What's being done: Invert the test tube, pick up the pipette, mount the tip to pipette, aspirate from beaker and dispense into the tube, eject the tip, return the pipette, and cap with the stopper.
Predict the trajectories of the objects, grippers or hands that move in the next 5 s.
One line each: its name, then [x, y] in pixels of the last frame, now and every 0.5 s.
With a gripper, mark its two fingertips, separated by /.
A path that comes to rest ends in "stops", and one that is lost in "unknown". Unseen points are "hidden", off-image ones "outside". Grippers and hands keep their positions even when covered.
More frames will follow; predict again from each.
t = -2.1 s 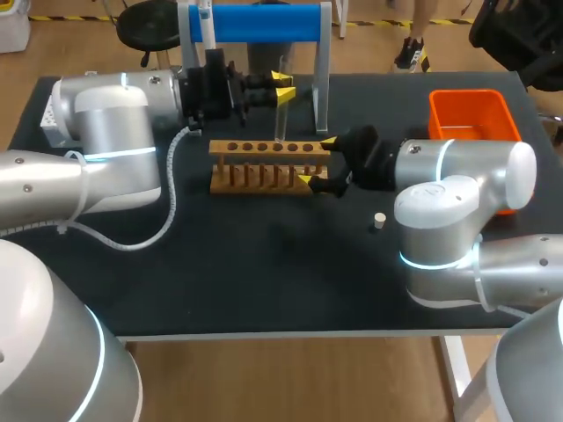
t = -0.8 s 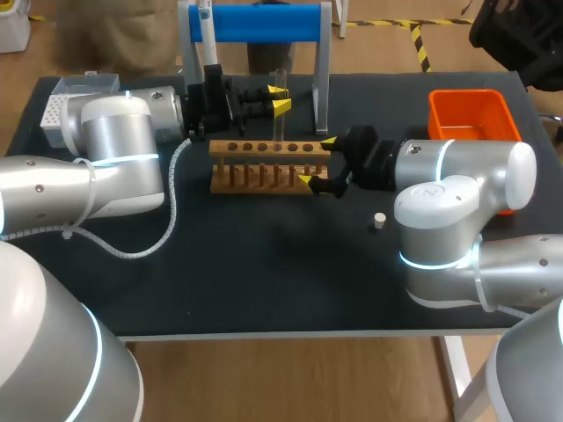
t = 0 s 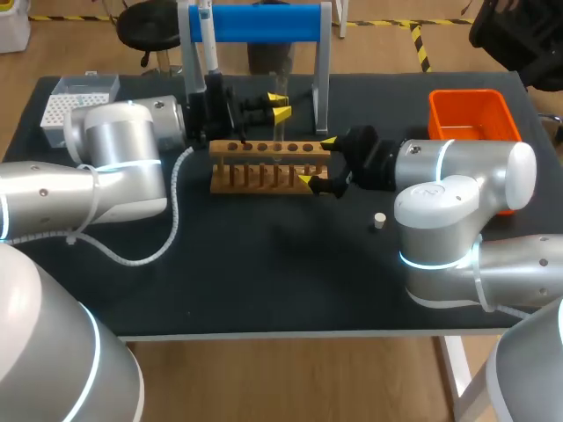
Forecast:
clear glass test tube: [279, 120] [279, 124] [279, 130] [279, 134] stops
robot's left gripper: [289, 101]/[291, 107] [289, 105]/[291, 111] [288, 112]/[290, 118] [287, 117]/[289, 123] [286, 117]/[290, 129] [282, 98]/[290, 128] [254, 87]/[266, 114] [190, 102]/[208, 127] [162, 101]/[184, 125] [65, 105]/[100, 121] [26, 107]/[68, 116]

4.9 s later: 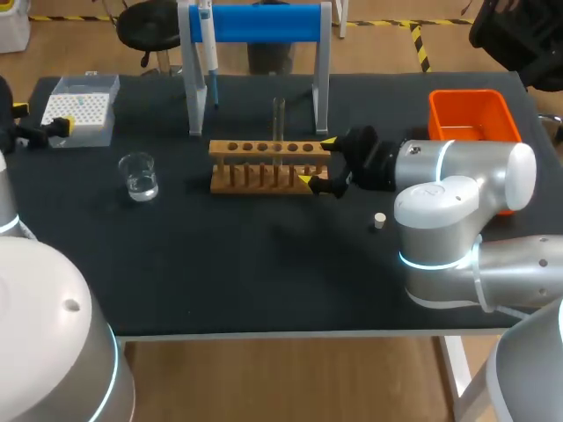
robot's left gripper: [30, 108]/[71, 118] [27, 98]/[69, 105] [30, 97]/[72, 101] [36, 94]/[76, 98] [47, 97]/[85, 101] [47, 98]/[85, 102] [47, 98]/[85, 102] [47, 98]/[85, 102] [49, 97]/[86, 102] [55, 97]/[92, 102] [61, 97]/[97, 102]

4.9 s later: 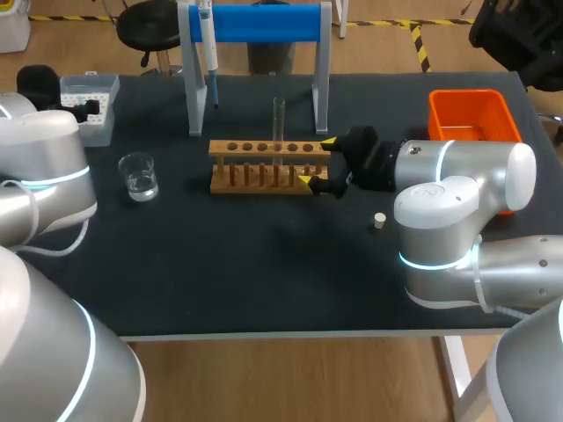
robot's left gripper: [60, 97]/[96, 101] [63, 98]/[99, 102] [66, 98]/[96, 101] [69, 97]/[93, 100] [72, 97]/[90, 99] stops

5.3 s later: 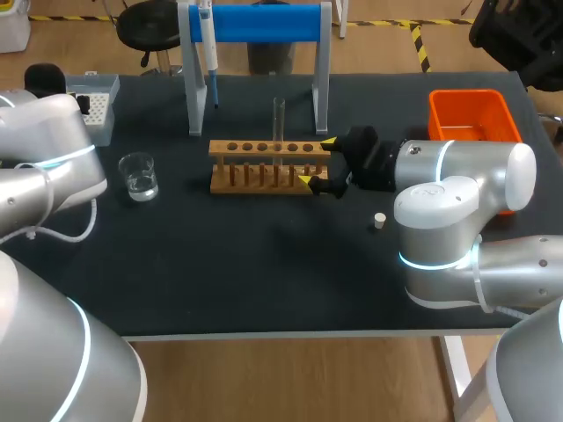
translucent blue pipette tip: hidden hidden hidden hidden hidden hidden hidden hidden hidden [85, 76] [118, 75]
robot's left gripper: [76, 96]/[87, 98] [76, 96]/[88, 98] [81, 96]/[83, 97] [80, 94]/[82, 95] [78, 90]/[81, 90] [77, 86]/[79, 86] [75, 80]/[77, 81] [72, 70]/[75, 71] [79, 62]/[82, 63] [73, 62]/[76, 63] [119, 56]/[121, 58]

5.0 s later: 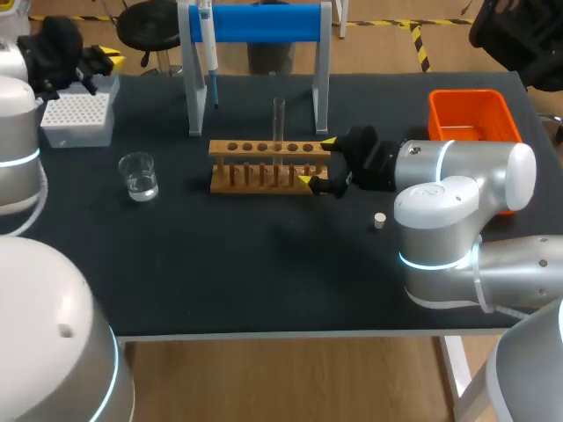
translucent blue pipette tip: [118, 75] [159, 94] [195, 101] [222, 105] [233, 104] [230, 104] [230, 105] [230, 105] [233, 106] [255, 117] [267, 124]
robot's left gripper: [119, 56]/[121, 58] [164, 80]/[165, 82] [200, 91]/[200, 93] [231, 90]/[231, 92] [240, 89]/[241, 91] [236, 90]/[236, 92] [236, 89]/[237, 92] [236, 90]/[237, 92] [237, 90]/[237, 92] [262, 103]/[262, 105] [276, 113]/[276, 116]
robot's right gripper: [299, 178]/[318, 148] [299, 178]/[318, 148] [299, 178]/[318, 148] [299, 178]/[318, 148] [299, 178]/[318, 148] [299, 178]/[318, 148] [307, 167]/[327, 137] [331, 164]/[345, 131] [354, 182]/[355, 145] [356, 190]/[352, 151] [351, 191]/[343, 152]

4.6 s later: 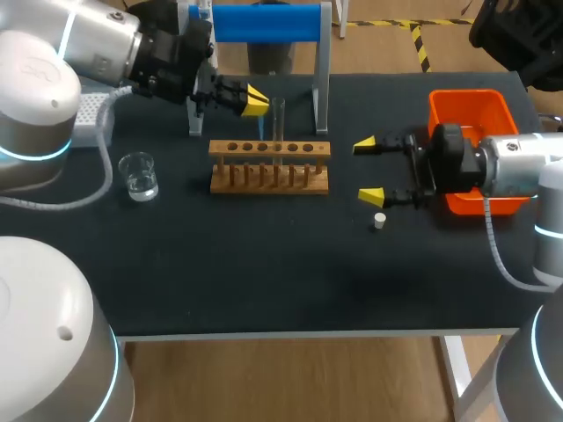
translucent blue pipette tip: [260, 120] [269, 126] [269, 126] [269, 126] [269, 126] [269, 126] [269, 126] [269, 126] [275, 129] [303, 143] [363, 156]
robot's left gripper: [267, 104]/[267, 107] [276, 113]/[276, 116] [276, 113]/[276, 116] [276, 113]/[276, 116] [276, 113]/[276, 116] [276, 113]/[276, 116] [276, 113]/[276, 116] [276, 113]/[276, 116] [276, 112]/[276, 117] [276, 101]/[277, 129] [276, 99]/[277, 131]
robot's right gripper: [356, 192]/[350, 152] [347, 190]/[338, 152] [316, 174]/[308, 138] [290, 160]/[284, 126] [270, 154]/[267, 121] [258, 151]/[255, 116] [254, 146]/[250, 120] [253, 139]/[251, 125] [254, 133]/[253, 131] [284, 145]/[283, 143] [350, 157]/[349, 154]

